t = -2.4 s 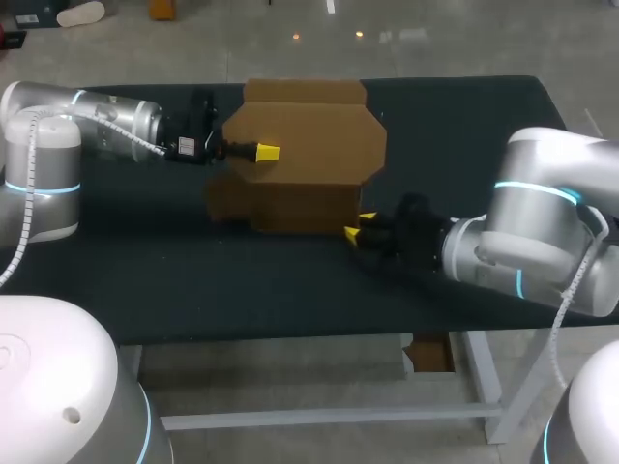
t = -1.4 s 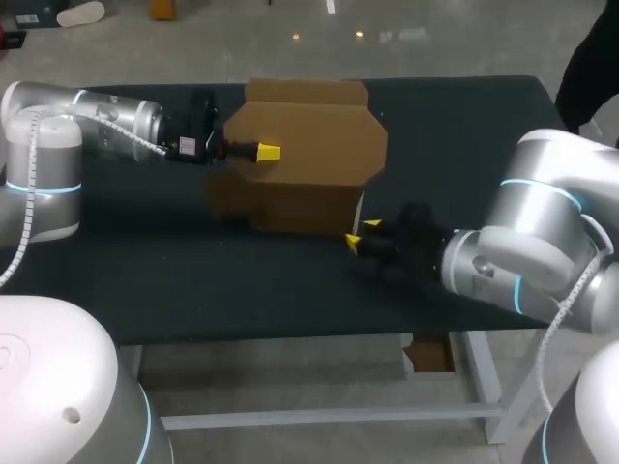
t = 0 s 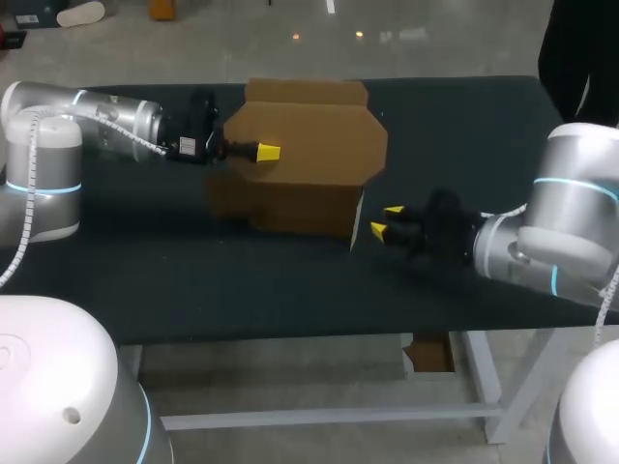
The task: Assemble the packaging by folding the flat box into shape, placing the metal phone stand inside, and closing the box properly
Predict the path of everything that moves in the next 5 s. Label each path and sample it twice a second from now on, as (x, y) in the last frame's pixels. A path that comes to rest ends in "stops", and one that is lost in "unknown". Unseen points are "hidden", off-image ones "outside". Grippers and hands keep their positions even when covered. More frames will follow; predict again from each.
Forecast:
robot's right gripper: (386, 220) (384, 220) (380, 219) (373, 218) (366, 216) (364, 216) (363, 216) (363, 215) (364, 212) (361, 214) (357, 212)

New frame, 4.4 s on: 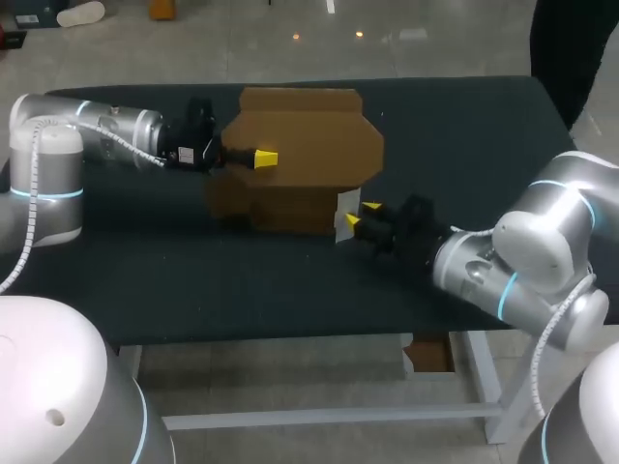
cardboard box: (298, 163) (298, 163) (298, 163) (298, 162) (297, 162) (296, 162) (296, 162) (298, 164) (312, 172) (328, 181) (342, 187)
robot's left gripper: (270, 157) (269, 157) (269, 157) (269, 157) (269, 157) (269, 157) (268, 157) (271, 157) (275, 166) (266, 180) (253, 186)
robot's right gripper: (362, 214) (357, 212) (357, 209) (356, 204) (355, 200) (354, 198) (355, 199) (355, 203) (373, 201) (382, 197) (389, 194)

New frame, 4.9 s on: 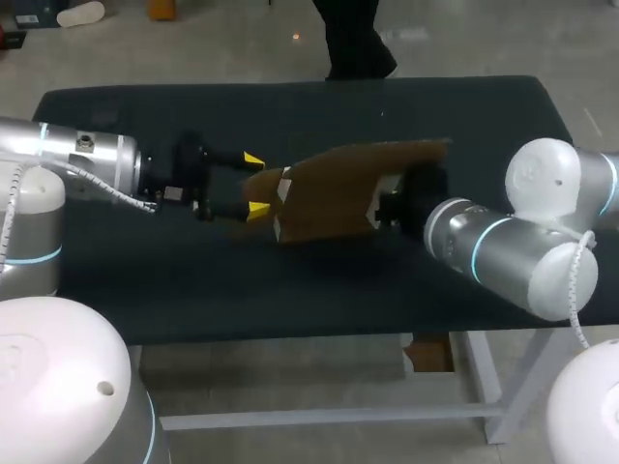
cardboard box: (340, 188) (348, 183) (355, 178) (368, 170) (376, 153) (369, 143) (359, 147) (349, 154) (337, 163) (331, 176) (331, 185)
robot's left gripper: (256, 186) (243, 185) (233, 181) (230, 180) (224, 176) (222, 175) (223, 171) (223, 172) (216, 171) stops
robot's right gripper: (389, 197) (391, 194) (396, 193) (399, 192) (406, 181) (413, 188) (410, 187) (418, 199) (406, 210) (400, 221) (402, 224)

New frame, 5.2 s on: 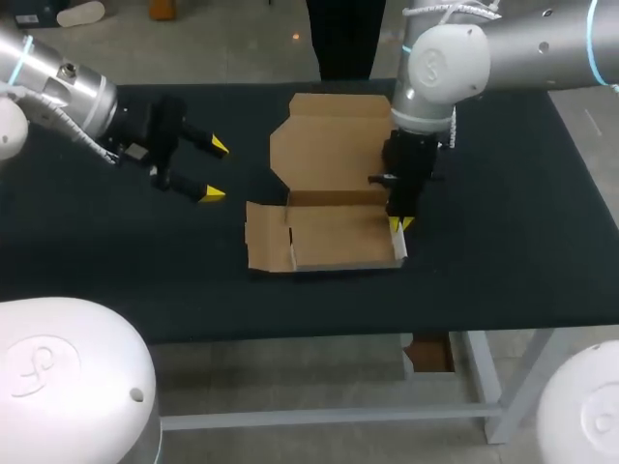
cardboard box: (331, 188) (328, 193) (326, 195) (324, 196) (323, 196) (323, 196) (320, 198) (319, 198) (321, 198) stops
robot's right gripper: (401, 225) (398, 227) (396, 228) (393, 226) (392, 226) (392, 227) (389, 226) (389, 227) (390, 230) stops

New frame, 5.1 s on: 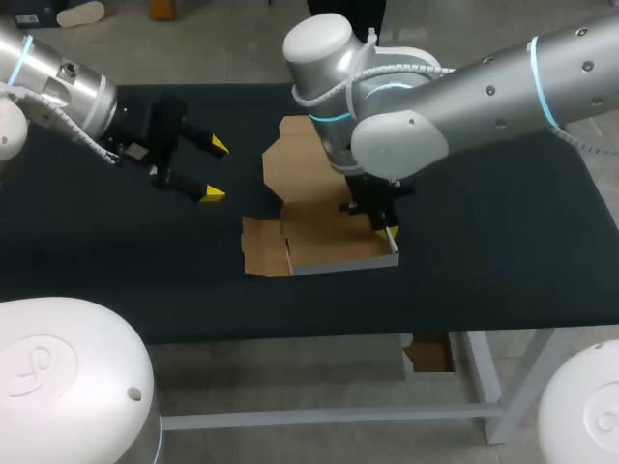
robot's left gripper: (216, 171) (216, 171) (216, 171) (216, 171) (216, 171) (216, 171) (216, 171) (216, 171) (216, 171) (220, 187) (220, 204)

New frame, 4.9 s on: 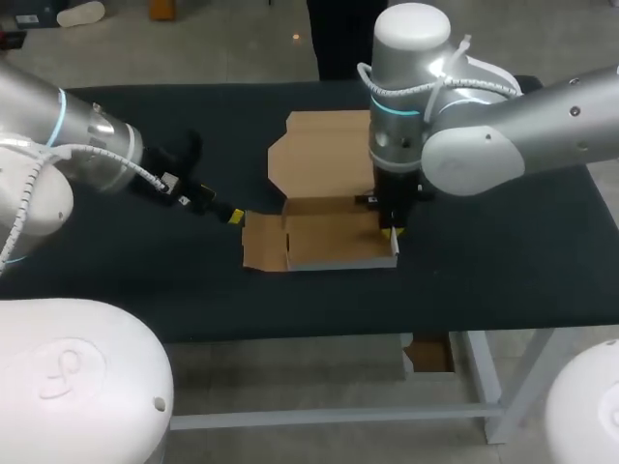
robot's left gripper: (220, 204) (218, 210) (232, 228) (244, 235) (245, 242) (251, 238) (262, 229) (273, 223) (283, 221) (270, 218) (238, 225)

